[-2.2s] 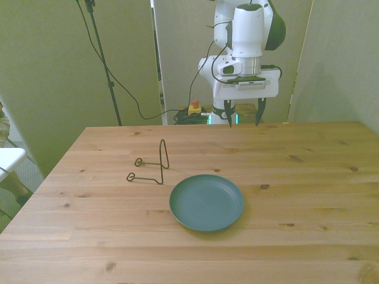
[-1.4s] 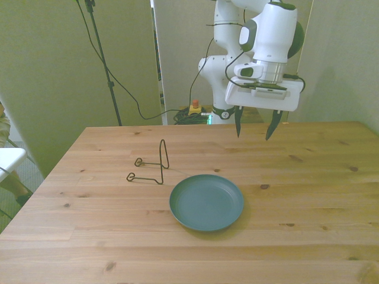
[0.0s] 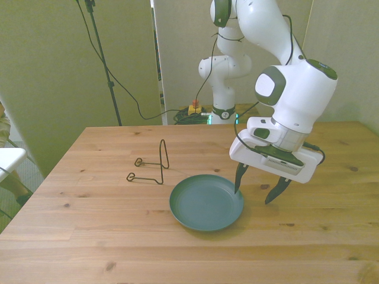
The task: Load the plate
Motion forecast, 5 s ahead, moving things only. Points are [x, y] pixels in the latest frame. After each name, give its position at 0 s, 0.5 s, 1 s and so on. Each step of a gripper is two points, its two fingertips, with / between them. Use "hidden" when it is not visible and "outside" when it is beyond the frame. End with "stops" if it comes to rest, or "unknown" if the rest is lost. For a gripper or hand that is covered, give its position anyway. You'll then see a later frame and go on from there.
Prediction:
teal plate: [207, 203] [207, 203] [207, 203] [207, 203] [208, 200] [212, 194] [227, 172] [233, 143] [233, 119] [213, 110] [191, 98]
robot gripper: [235, 193]/[265, 204] [230, 193]/[259, 206] [230, 195]/[255, 206] [235, 198]/[249, 204] [240, 201]/[245, 200] [245, 196]/[248, 196] [259, 162]/[262, 162] [260, 126]/[264, 125] [257, 96]/[260, 94] [233, 84]/[236, 82] [207, 69]/[210, 67]

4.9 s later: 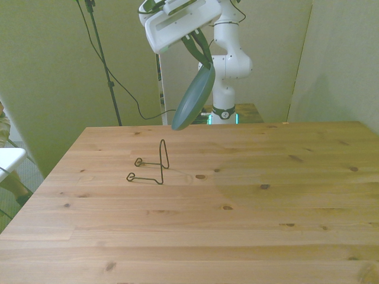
teal plate: [194, 97] [182, 100] [169, 101] [153, 98] [143, 111] [144, 120] [146, 128] [149, 135] [153, 137] [154, 143] [156, 146]
robot gripper: [209, 69]/[213, 66] [197, 71]/[201, 69] [184, 71]/[188, 70] [164, 68]/[168, 67] [152, 81]/[156, 80] [153, 90]/[157, 89] [154, 99]/[158, 98] [156, 106]/[159, 105] [160, 108]/[163, 107] [163, 115]/[166, 113] [164, 119]/[167, 116]

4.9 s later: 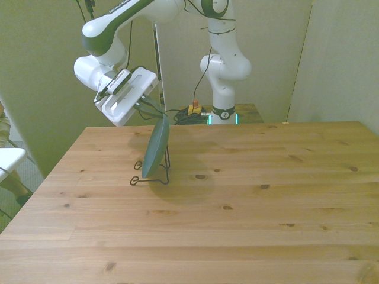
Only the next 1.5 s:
robot gripper: [164, 118]/[167, 116] [163, 120]/[166, 118] [160, 120]/[165, 111] [147, 73]/[162, 61]

